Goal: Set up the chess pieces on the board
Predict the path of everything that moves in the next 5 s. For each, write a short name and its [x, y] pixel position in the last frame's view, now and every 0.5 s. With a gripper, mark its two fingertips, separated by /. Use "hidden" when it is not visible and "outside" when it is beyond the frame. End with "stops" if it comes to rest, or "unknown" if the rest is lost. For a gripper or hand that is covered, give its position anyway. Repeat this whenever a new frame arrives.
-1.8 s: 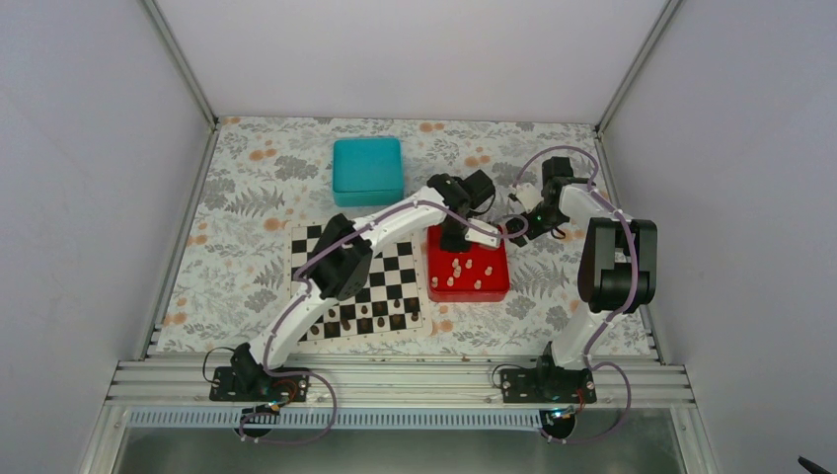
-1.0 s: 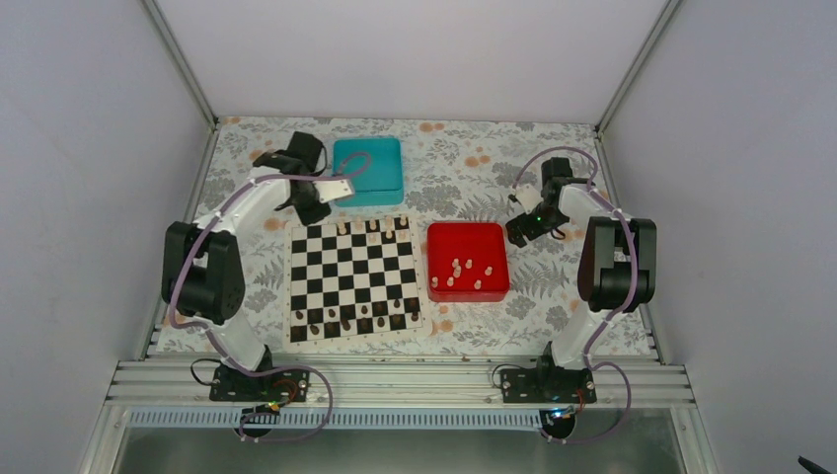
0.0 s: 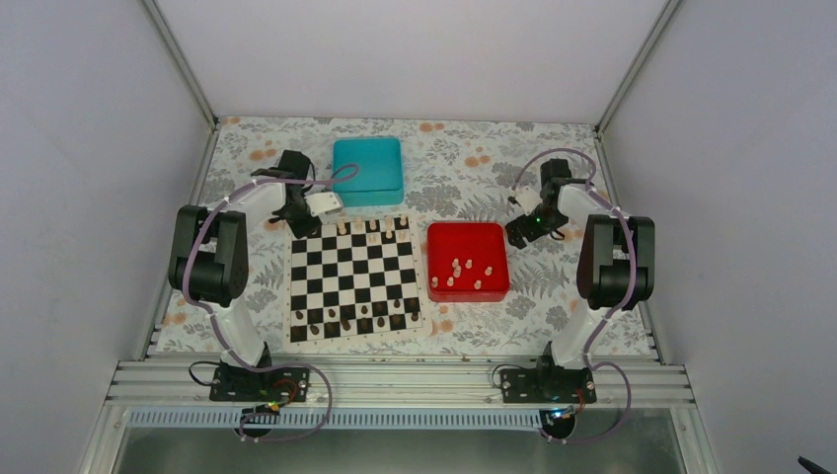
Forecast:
robot's left gripper: [312, 227]/[313, 228] [310, 224]/[314, 232] [323, 182]/[329, 196] [449, 210]/[447, 229] [464, 257]/[460, 272] [463, 266]/[460, 280] [461, 269]/[459, 281] [461, 272]/[460, 276] [460, 259]/[459, 262] [383, 201]/[383, 206] [331, 207]/[333, 211]

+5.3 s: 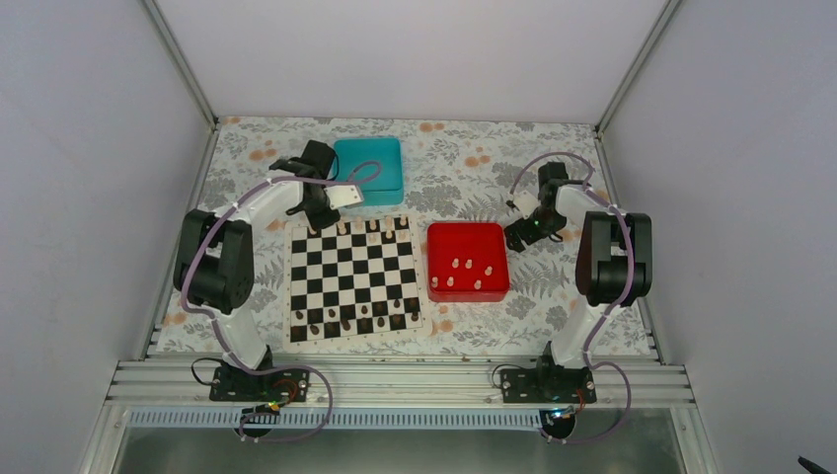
robot's left gripper: [329, 216]/[331, 220] [329, 220]/[331, 223] [330, 223]/[332, 227] [327, 221]/[331, 231] [354, 180]/[359, 195] [450, 214]/[449, 232] [467, 239]/[465, 255] [460, 251]/[457, 266] [458, 254]/[456, 268] stops

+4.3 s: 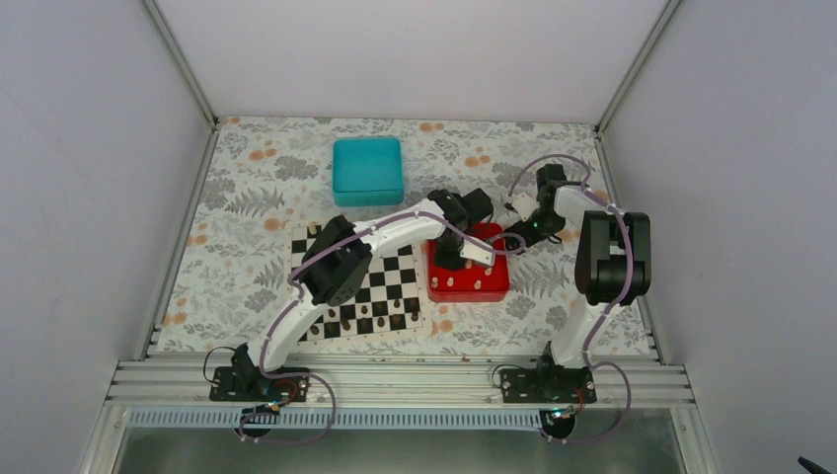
robot's left gripper: [456, 259]/[454, 271] [459, 259]/[457, 268] [458, 262]/[458, 265] [435, 228]/[435, 231] [350, 236]/[351, 238] [360, 242]/[360, 245] [361, 237]/[361, 240] [360, 236]/[361, 241] [359, 232]/[361, 240] [387, 196]/[389, 209] [468, 223]/[466, 240]

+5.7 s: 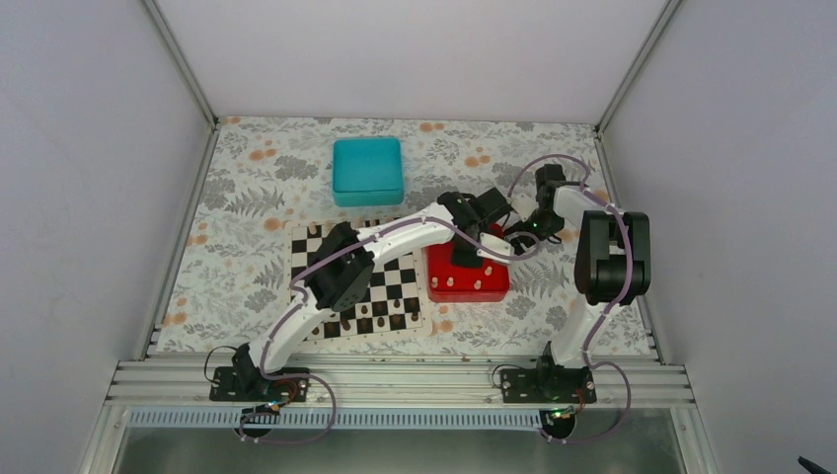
robot's left gripper: [476, 252]/[474, 268] [474, 256]/[472, 267] [471, 260]/[470, 266] [471, 261]/[470, 264] [416, 211]/[417, 213] [335, 229]/[336, 232] [343, 239]/[344, 242] [344, 240]/[345, 243] [344, 238]/[345, 242] [343, 233]/[345, 241] [393, 204]/[394, 218]

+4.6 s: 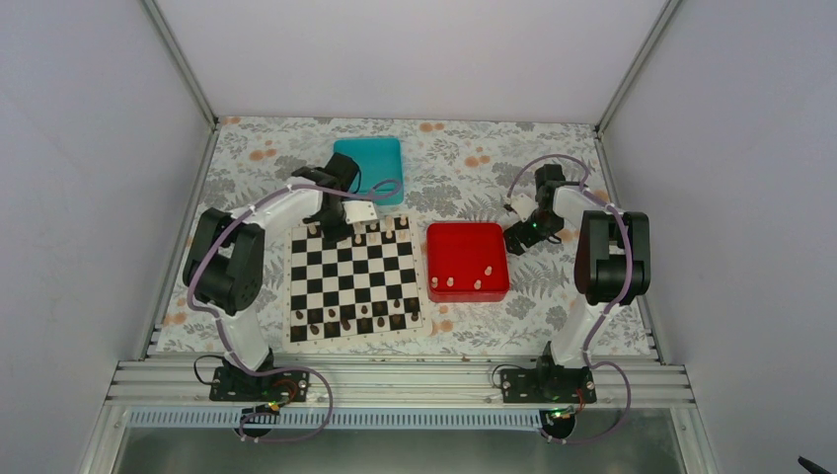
robot's left gripper: [342, 229]/[345, 237] [428, 204]/[427, 219] [490, 242]/[486, 258] [492, 257]/[488, 272] [493, 262]/[489, 278] [492, 270]/[489, 278] [489, 271]/[488, 275] [432, 223]/[432, 227] [333, 234]/[335, 237] [322, 236]/[323, 239] [329, 236]/[330, 239]

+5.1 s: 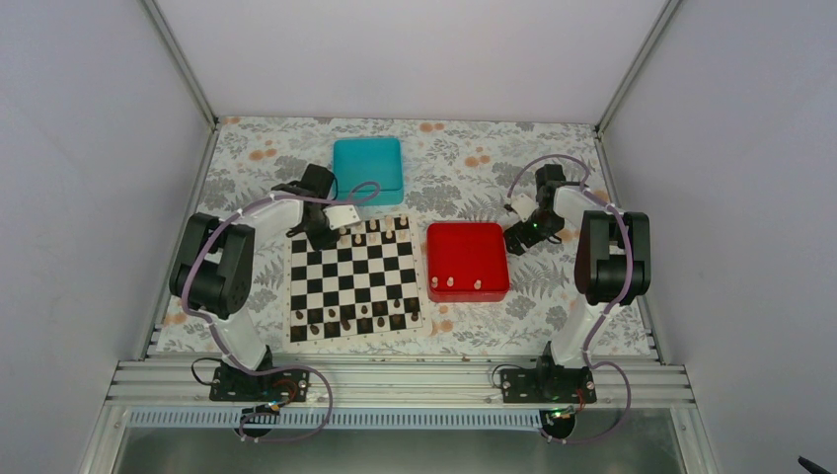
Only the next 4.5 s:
robot's left gripper: [330, 236]/[331, 239] [331, 239]/[332, 241] [330, 239]/[332, 244] [332, 231]/[335, 238] [364, 189]/[369, 205] [425, 198]/[425, 198] [440, 195]/[440, 195] [435, 206]/[435, 206] [431, 222]/[431, 222] [432, 229]/[432, 229]
robot's right gripper: [509, 251]/[537, 234] [509, 251]/[537, 234] [509, 251]/[537, 234] [509, 251]/[537, 234] [512, 249]/[540, 233] [533, 232]/[541, 227] [515, 287]/[517, 285] [502, 303]/[503, 300] [497, 297]/[498, 296] [507, 283]/[508, 282]

